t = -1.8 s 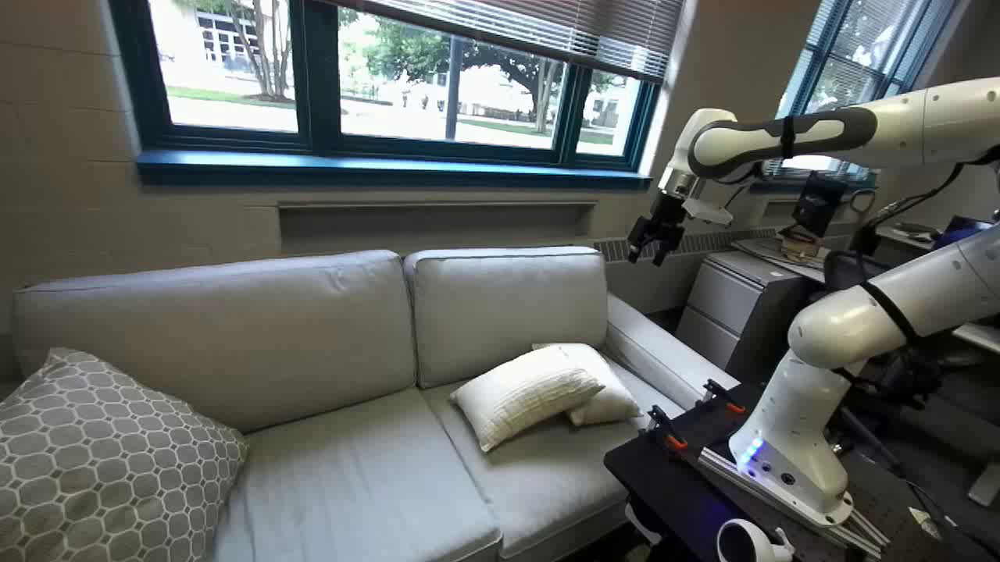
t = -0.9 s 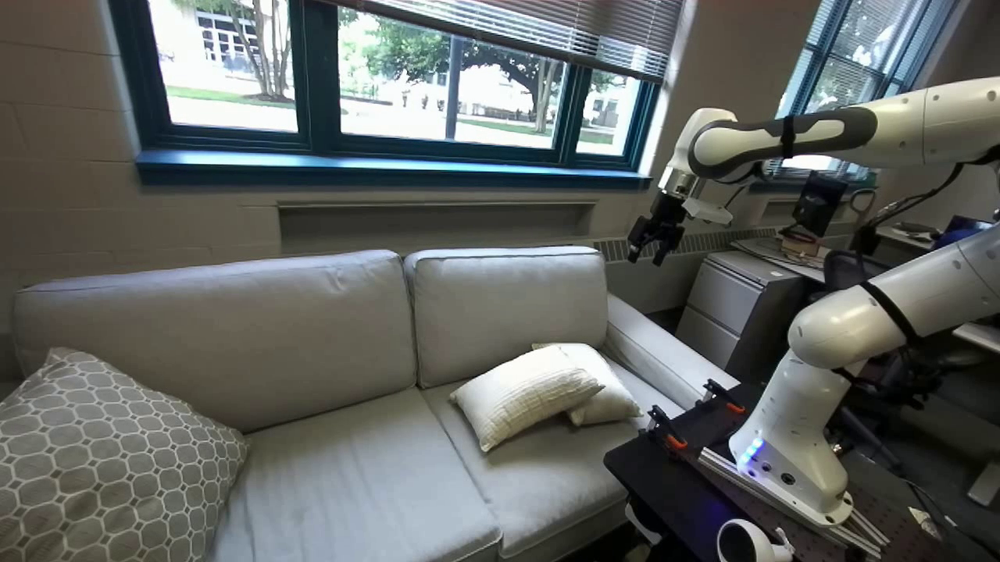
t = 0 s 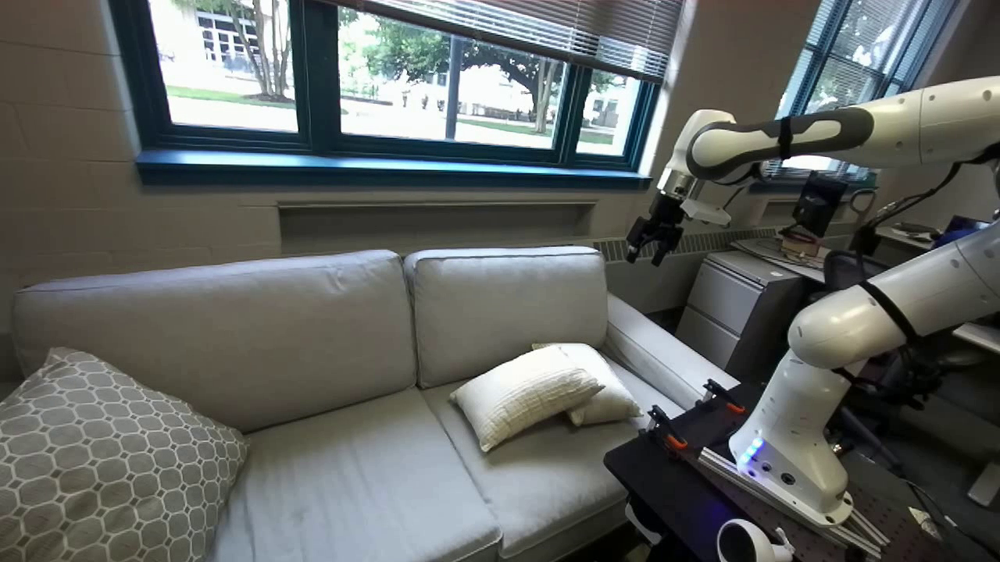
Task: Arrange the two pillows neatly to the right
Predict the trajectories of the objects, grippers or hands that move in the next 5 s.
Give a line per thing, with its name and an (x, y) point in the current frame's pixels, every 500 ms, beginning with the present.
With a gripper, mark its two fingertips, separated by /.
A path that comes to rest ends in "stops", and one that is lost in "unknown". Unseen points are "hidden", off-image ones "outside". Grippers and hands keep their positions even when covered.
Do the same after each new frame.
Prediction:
gripper: (653, 264)/(630, 262) (637, 263)/(613, 260) (622, 277)/(598, 273) (615, 283)/(592, 280) (611, 291)/(588, 289) (606, 314)/(583, 312) (621, 328)/(600, 321) (618, 328)/(597, 321) (617, 337)/(595, 329) (624, 354)/(603, 340) (624, 357)/(603, 342)

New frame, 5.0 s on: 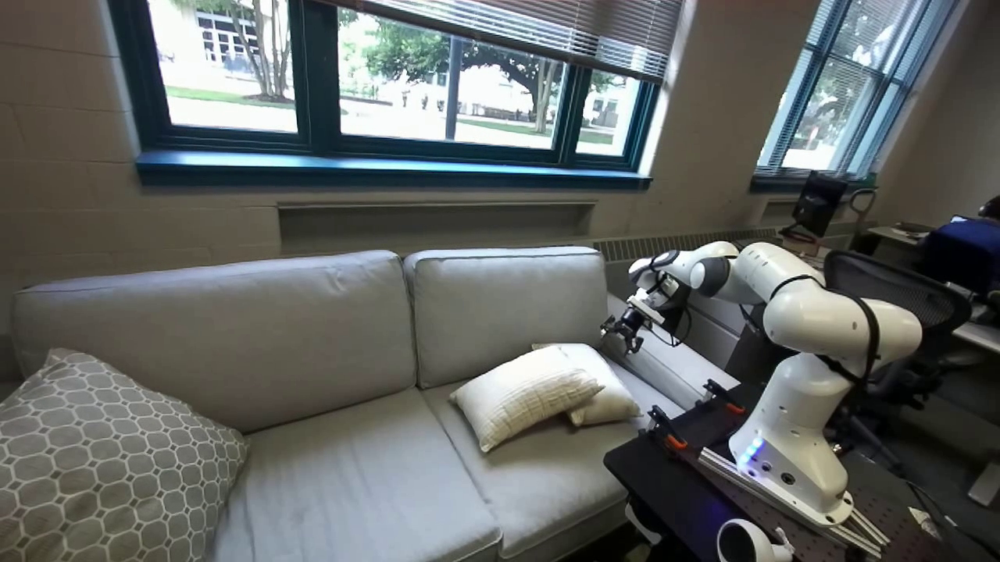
plain white pillow: (586, 384) (586, 384) (586, 384) (586, 384) (586, 384) (589, 370) (592, 356) (604, 372) stops
gripper: (624, 357)/(603, 342) (617, 365)/(596, 353) (606, 375)/(585, 367) (605, 374)/(589, 368) (598, 370)/(594, 369) (593, 364)/(591, 363) (590, 335)/(589, 334) (597, 308)/(595, 308) (612, 315)/(610, 314) (615, 321)/(603, 316) (596, 347)/(575, 341)

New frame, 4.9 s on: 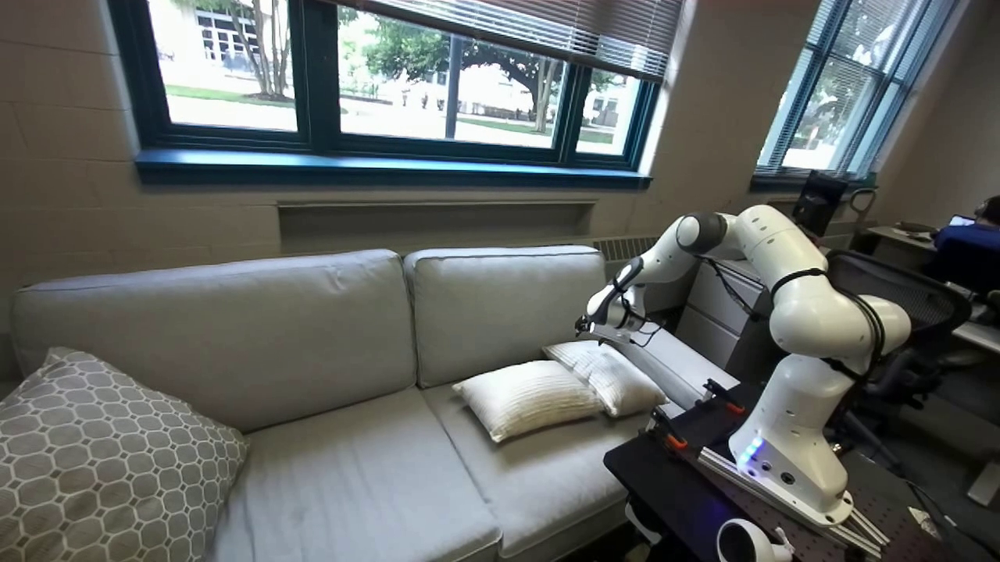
plain white pillow: (605, 378) (605, 379) (605, 379) (608, 378) (611, 376) (614, 374) (618, 367) (616, 360) (605, 351) (595, 343) (591, 342)
gripper: (599, 343)/(579, 336) (587, 364)/(566, 361) (588, 363)/(567, 360) (586, 355)/(565, 353) (604, 368)/(582, 365) (609, 363)/(595, 361) (602, 355)/(601, 355) (618, 333)/(618, 333) (641, 312)/(640, 312) (614, 310)/(613, 309) (600, 306)/(600, 305)

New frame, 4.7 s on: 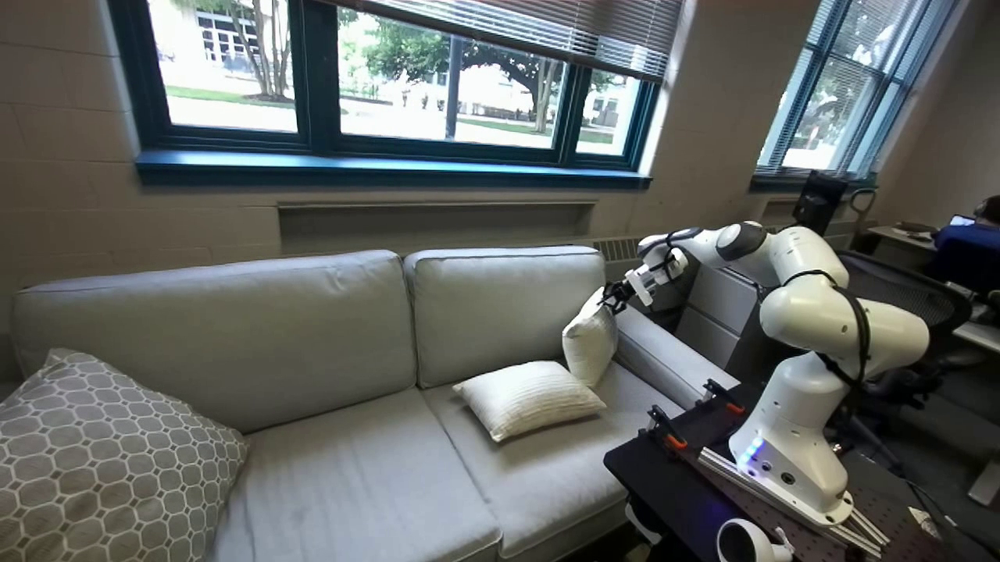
gripper: (599, 307)/(598, 307) (613, 304)/(613, 303) (646, 295)/(646, 295) (649, 292)/(648, 285) (625, 306)/(623, 288) (576, 323)/(573, 301) (569, 320)/(562, 301) (571, 298)/(558, 284) (601, 301)/(584, 292) (615, 327)/(594, 319) (628, 364)/(606, 354)

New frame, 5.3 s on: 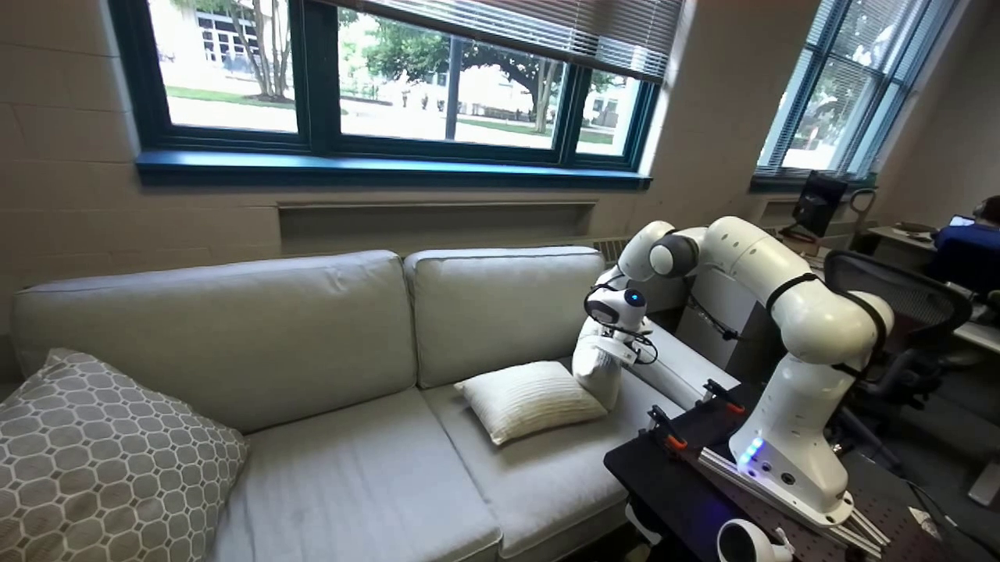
plain white pillow: (597, 359) (593, 355) (592, 354) (592, 354) (592, 354) (607, 353) (623, 350) (626, 350) (633, 347) stops
gripper: (627, 362)/(606, 351) (615, 347)/(594, 335) (602, 353)/(582, 339) (595, 360)/(578, 349) (593, 357)/(587, 353) (613, 343)/(611, 342) (652, 345)/(650, 343) (656, 346)/(655, 344) (664, 337)/(663, 335) (681, 331)/(680, 330) (672, 337)/(671, 335)

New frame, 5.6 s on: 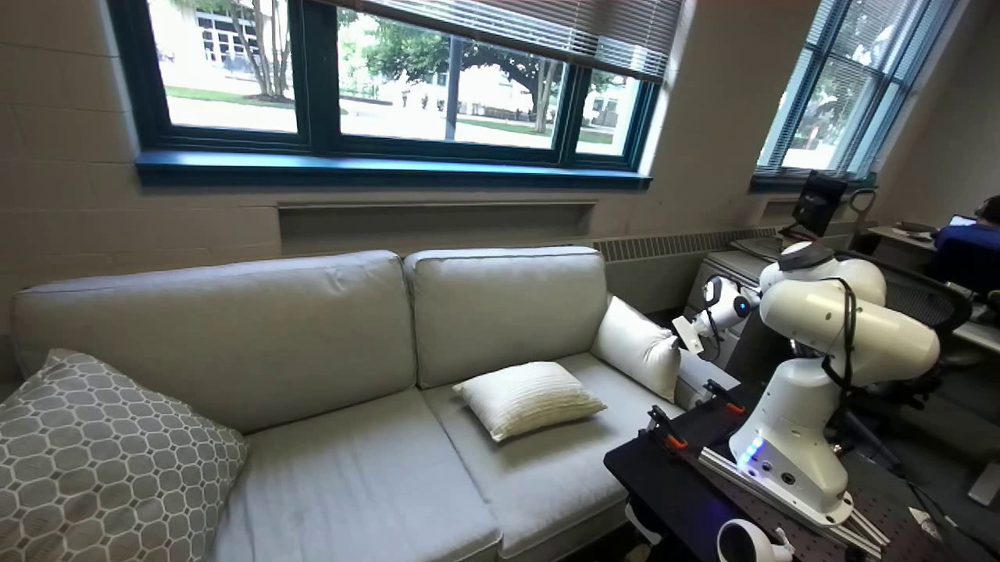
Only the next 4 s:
gripper: (672, 344)/(671, 342) (674, 343)/(673, 341) (685, 337)/(678, 323) (690, 323)/(682, 303) (664, 294)/(661, 273) (625, 279)/(625, 256) (590, 298)/(588, 274) (592, 326)/(587, 305) (597, 331)/(587, 312)

